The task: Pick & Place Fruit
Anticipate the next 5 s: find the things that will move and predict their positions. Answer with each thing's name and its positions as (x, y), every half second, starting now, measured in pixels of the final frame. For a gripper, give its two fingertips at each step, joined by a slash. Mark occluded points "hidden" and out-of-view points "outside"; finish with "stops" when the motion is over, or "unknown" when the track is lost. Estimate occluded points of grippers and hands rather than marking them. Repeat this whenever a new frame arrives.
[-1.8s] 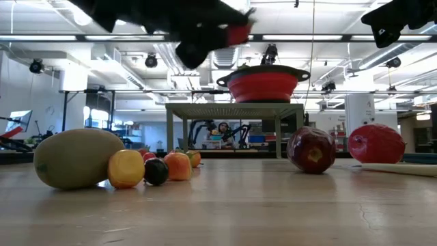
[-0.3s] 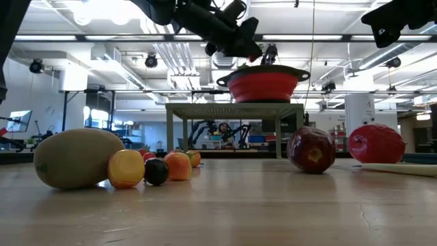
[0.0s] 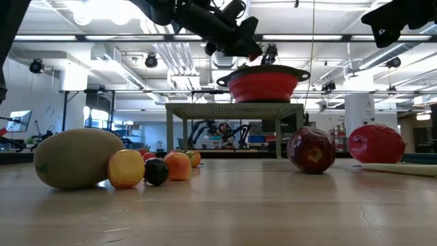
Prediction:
robot's left gripper: (251, 54)/(259, 53) (248, 55)/(260, 54) (253, 38)/(265, 34) (246, 27)/(254, 23) (185, 57)/(186, 56) (157, 80)/(158, 85) (141, 92)/(144, 94) (134, 110)/(144, 111) (134, 125)/(146, 127) (133, 135)/(147, 135) (134, 151)/(148, 155)

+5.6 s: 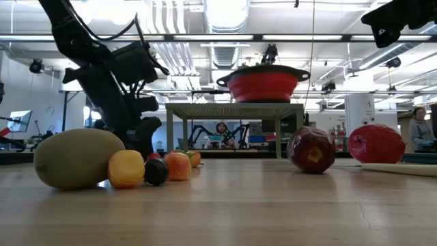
red strawberry with green leaves: hidden hidden hidden (171, 116) (220, 57) (243, 42) (249, 58) (252, 65) stops
robot's left gripper: (138, 154)/(151, 158) (140, 155)/(147, 157) (141, 155)/(148, 157) (170, 117)/(177, 113) (227, 48)/(231, 38) (249, 40)/(256, 35) (248, 60)/(256, 60) (243, 65)/(254, 67) (234, 38)/(247, 38) (193, 25)/(202, 18) (166, 33)/(173, 25)

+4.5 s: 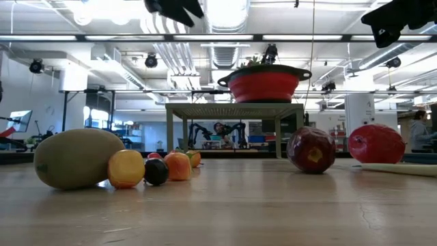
robot's left gripper: (193, 25)/(202, 18) (166, 33)/(173, 25) (157, 56)/(158, 45) (160, 88)/(159, 83) (164, 113)/(163, 116) (158, 117)/(155, 119) (65, 106)/(17, 72) (14, 117)/outside (4, 159)/outside outside (10, 174)/outside

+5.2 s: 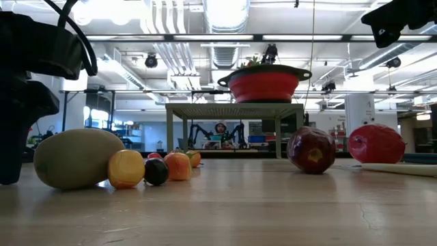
red strawberry: hidden (1, 174) (1, 163) (95, 109) (210, 42) hidden hidden hidden hidden hidden hidden
robot's left gripper: (13, 173)/outside (4, 175)/outside outside (93, 113)/(87, 109) (235, 32)/(240, 26) (240, 37)/(246, 34) (229, 58)/(234, 57) (242, 67)/(247, 67) (247, 63)/(253, 63) (243, 57)/(253, 57) (239, 41)/(248, 40)

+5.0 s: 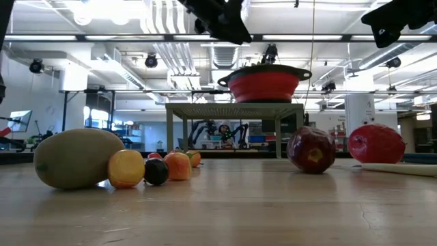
robot's left gripper: (239, 41)/(248, 40) (226, 27)/(230, 24) (184, 9)/outside outside outside outside outside outside outside outside outside

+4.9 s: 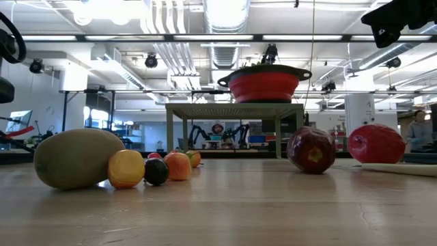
orange-red fruit with stem: hidden hidden hidden (247, 16) (249, 27) (252, 46) (251, 57) (249, 60) (248, 63) stops
robot's left gripper: outside outside (180, 34)/(178, 36) (247, 16)/(254, 14) (249, 28)/(256, 25) (251, 46)/(258, 45) (249, 56)/(257, 55) (250, 53)/(261, 52) (249, 46)/(259, 44) (250, 49)/(261, 44) (235, 73)/(241, 69)

